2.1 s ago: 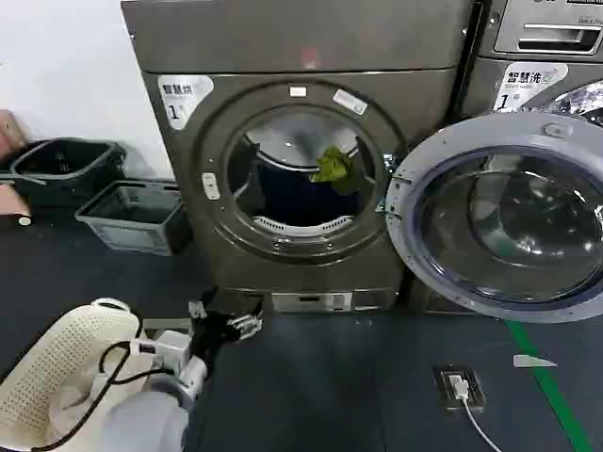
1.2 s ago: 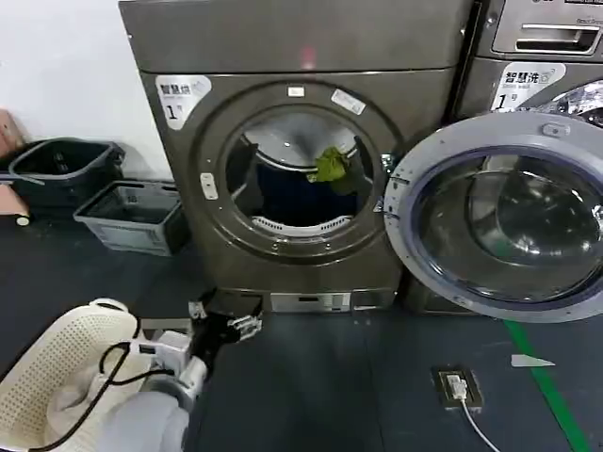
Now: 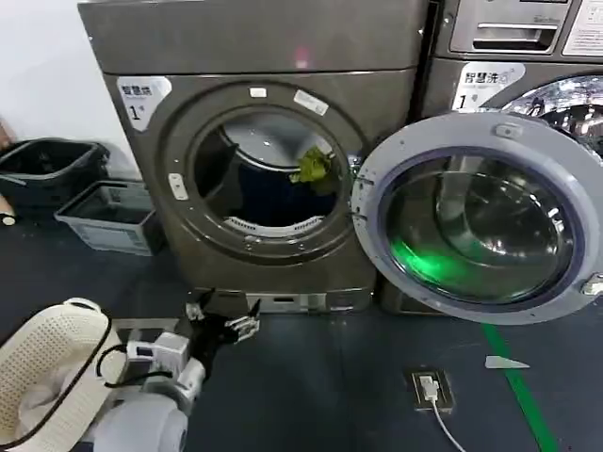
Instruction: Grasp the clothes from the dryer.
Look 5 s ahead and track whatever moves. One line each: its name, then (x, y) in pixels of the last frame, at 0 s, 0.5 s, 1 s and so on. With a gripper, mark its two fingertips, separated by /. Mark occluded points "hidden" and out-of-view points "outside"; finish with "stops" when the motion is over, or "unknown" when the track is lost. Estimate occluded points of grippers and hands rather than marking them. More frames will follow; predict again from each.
dark blue garment: (282, 198) (273, 198) (265, 198) (262, 199) (261, 203) (260, 211) (259, 218) (258, 225) (258, 233) (256, 241) (255, 251)
robot gripper: (214, 288)/(260, 299) (214, 288)/(260, 299) (214, 289)/(259, 300) (212, 289)/(258, 300) (211, 290)/(257, 300) (211, 291)/(257, 301) (211, 292)/(257, 302) (209, 294)/(256, 303) (208, 294)/(254, 302) (203, 294)/(250, 302) (201, 293)/(248, 300)

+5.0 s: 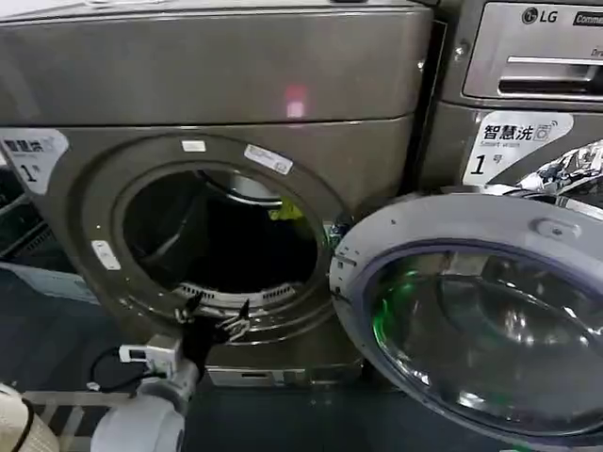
dark blue garment: (255, 251) (253, 262) (253, 273) (252, 286) (251, 297) (251, 305) stops
robot gripper: (201, 293)/(248, 300) (198, 293)/(246, 300) (198, 293)/(246, 300) (198, 292)/(246, 299) (206, 286)/(252, 294) (216, 279)/(260, 286) (229, 256)/(267, 263) (239, 235)/(272, 242) (242, 228)/(273, 234) (239, 224)/(268, 235) (232, 230)/(256, 252)

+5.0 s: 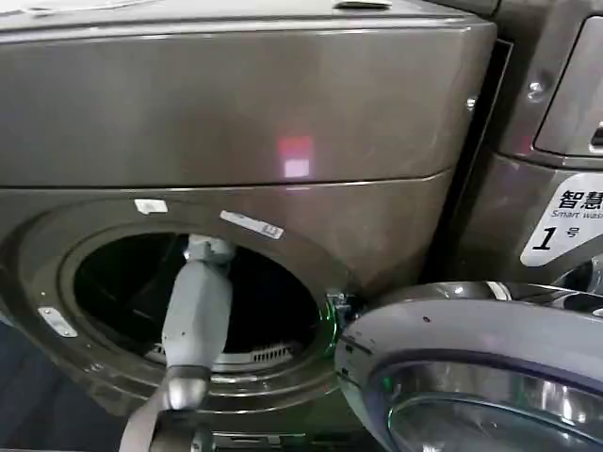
dark blue garment: (251, 305) (251, 305) (251, 305) (251, 305) (251, 305) (253, 306) (256, 306) (258, 304) (261, 296) (265, 284) (266, 279)
robot gripper: (232, 230)/(256, 252) (237, 237)/(247, 272) (245, 249)/(245, 287) (252, 262)/(244, 302) (251, 275)/(243, 313) (251, 280)/(245, 312) (251, 286)/(248, 306) (252, 289)/(250, 298) (265, 266)/(263, 272) (259, 244)/(263, 247) (257, 235)/(261, 238)

